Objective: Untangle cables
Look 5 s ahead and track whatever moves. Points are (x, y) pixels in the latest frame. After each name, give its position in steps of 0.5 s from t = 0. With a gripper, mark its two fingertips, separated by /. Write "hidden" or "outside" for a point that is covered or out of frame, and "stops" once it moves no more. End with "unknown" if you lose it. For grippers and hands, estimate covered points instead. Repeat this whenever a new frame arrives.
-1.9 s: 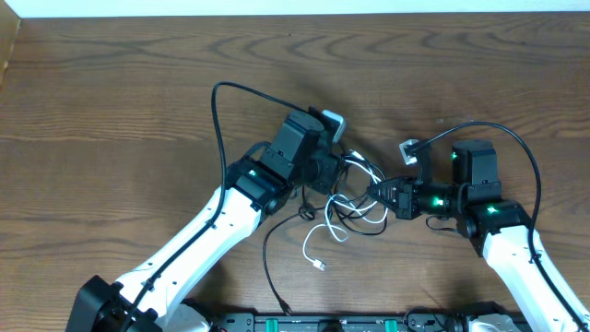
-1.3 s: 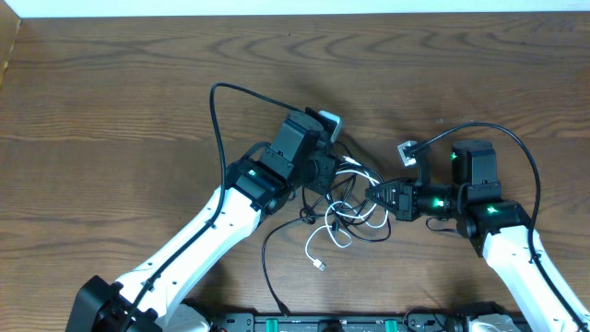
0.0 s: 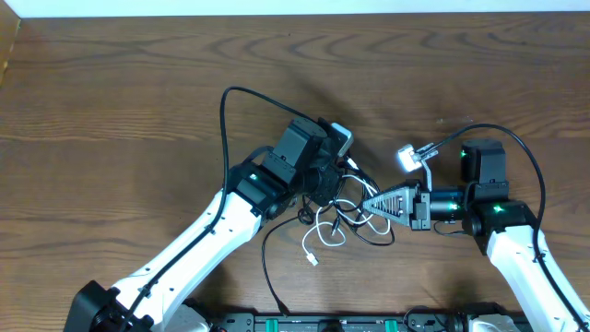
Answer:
white cable: (343, 214) (341, 188) (338, 179) (335, 169) (331, 161) (329, 161) (327, 160) (324, 159) (322, 158) (321, 156) (382, 137)
tangled black cable: (325, 219) (318, 196) (316, 191) (315, 186) (313, 182) stops
robot's left gripper: (335, 171)/(337, 172) (277, 134)/(279, 134) (262, 140)/(264, 140) (235, 147)/(236, 146) (244, 151)/(246, 150) stops
robot's right gripper: (364, 205)/(364, 205) (385, 196)/(385, 196) (411, 201)/(411, 201) (424, 195)/(432, 198) (393, 178)/(393, 178) (381, 165)/(394, 171) (375, 159)/(376, 159) (356, 142)/(356, 142) (349, 159)/(367, 163) (348, 144)/(348, 144) (445, 123)/(445, 123)

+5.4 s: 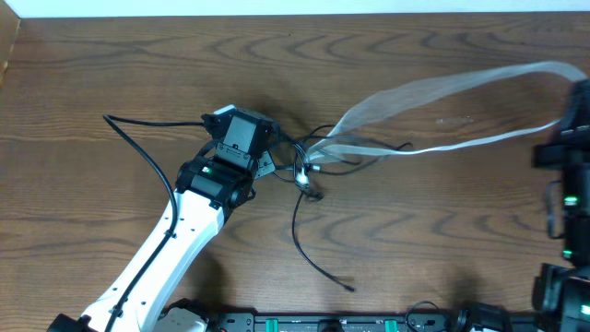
white cable: (438, 119) (495, 116) (508, 125) (546, 132) hidden hidden hidden hidden hidden hidden hidden
tangled black cable: (318, 177) (311, 168) (302, 166) (302, 166) (302, 166) (302, 166) (302, 166) (305, 164) (314, 158) (347, 172) (381, 180)
robot's left gripper: (246, 154)/(248, 153) (246, 154)/(248, 154) (246, 155)/(248, 154) (246, 155)/(248, 154) (246, 155)/(248, 154) (246, 154)/(248, 154) (246, 154)/(248, 154) (246, 154)/(248, 154) (275, 133)/(277, 132) (327, 145)/(329, 145) (367, 147)/(368, 148)
robot's right gripper: (585, 81)/(585, 81) outside (576, 58)/(576, 58) outside outside outside outside outside outside (470, 35)/(524, 23) (456, 55)/(524, 27)

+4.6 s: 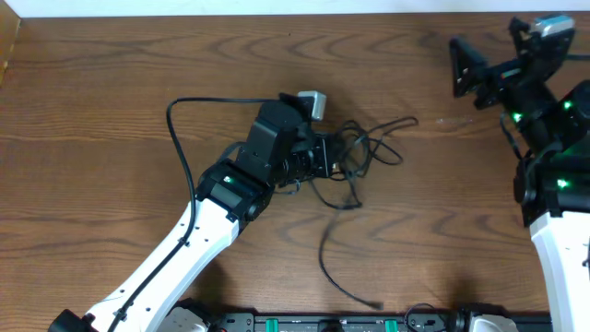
tangled black cable: (358, 177) (389, 181) (394, 176) (390, 168) (383, 167) (377, 174) (371, 174) (344, 156) (348, 151) (360, 143) (363, 140)
robot's left gripper: (342, 142)/(344, 142) (376, 144)/(378, 145) (386, 140)/(387, 141) (379, 118)/(380, 119) (374, 123)/(375, 124) (369, 124)/(370, 125) (360, 124)/(362, 124) (335, 103)/(336, 102) (336, 100)/(337, 99) (353, 99)/(354, 98) (359, 95)/(360, 95)
robot's right gripper: (451, 43)/(507, 25) (458, 58)/(528, 27) (426, 80)/(489, 37) (420, 79)/(476, 37) (405, 132)/(446, 114) (407, 189)/(435, 184) (399, 178)/(440, 167) (407, 164)/(442, 180) (400, 167)/(429, 187) (399, 146)/(423, 172) (385, 137)/(394, 162)

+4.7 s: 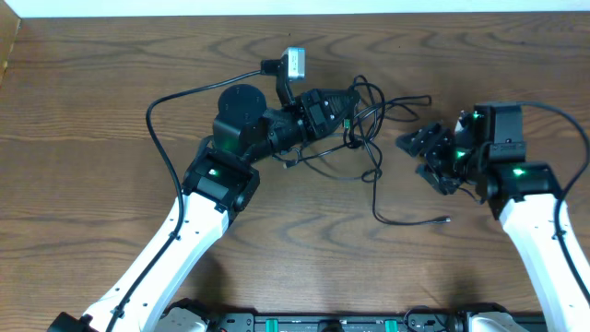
tangled black cable: (364, 140) (362, 140) (360, 139) (358, 133) (361, 139) (358, 143) (356, 144) (353, 149) (350, 155) stops
robot's right gripper: (398, 140)/(416, 166) (381, 140)/(386, 164) (360, 139)/(362, 163) (360, 126)/(359, 148) (364, 118)/(364, 139) (352, 134)/(354, 158) (353, 132)/(360, 156) (353, 142)/(385, 136) (348, 173)/(375, 151) (338, 189)/(356, 157) (354, 167)/(386, 141)

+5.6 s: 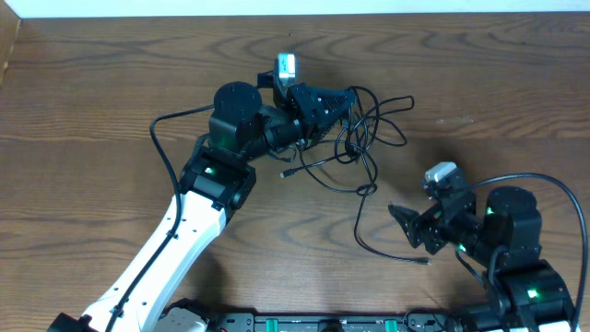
tangled black cable: (358, 157) (358, 157) (354, 157) (354, 157) (354, 159) (354, 156) (355, 156) (355, 157) (351, 158) (342, 161) (335, 164)
robot's right gripper: (390, 206)/(419, 185) (380, 178)/(400, 166) (363, 187)/(377, 172) (354, 181)/(371, 159) (371, 178)/(386, 163) (363, 163)/(375, 155) (361, 159)/(371, 147) (373, 169)/(383, 161) (360, 171)/(370, 164) (347, 171)/(363, 154) (334, 167)/(349, 148)

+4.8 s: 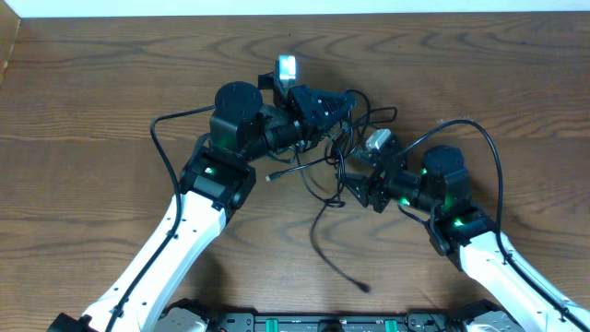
tangled black cable: (336, 164) (336, 164) (352, 163) (382, 159) (378, 159) (375, 162) (374, 166) (373, 169) (371, 178) (369, 187) (369, 190)
robot's left gripper: (352, 100)/(353, 99) (352, 100)/(353, 99) (352, 100)/(353, 99) (353, 101)/(353, 99) (353, 101)/(353, 99) (351, 106)/(352, 104) (351, 106)/(352, 104) (351, 106)/(352, 105) (368, 111)/(369, 109) (326, 117)/(344, 109) (279, 147)/(308, 125)
robot's right gripper: (337, 175)/(352, 156) (327, 162)/(336, 150) (350, 163)/(350, 163) (436, 171)/(436, 171) (481, 167)/(491, 172) (449, 148)/(490, 160) (403, 168)/(421, 158) (372, 160)/(383, 158) (370, 149)/(370, 149) (371, 153)/(371, 153) (381, 168)/(381, 168)

